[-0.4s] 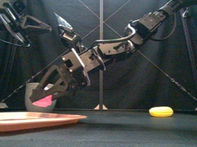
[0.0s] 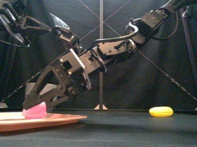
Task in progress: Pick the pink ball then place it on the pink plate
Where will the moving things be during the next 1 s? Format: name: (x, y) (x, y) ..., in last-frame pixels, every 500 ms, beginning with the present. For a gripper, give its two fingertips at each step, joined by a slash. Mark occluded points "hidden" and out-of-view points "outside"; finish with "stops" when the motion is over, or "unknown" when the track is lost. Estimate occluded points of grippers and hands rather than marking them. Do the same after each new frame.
left gripper: (51, 29)/(50, 31) (50, 30)/(50, 32) (49, 35)/(48, 37)
right gripper: (24, 108)/(42, 110) (55, 80)/(64, 86) (90, 56)/(93, 65)

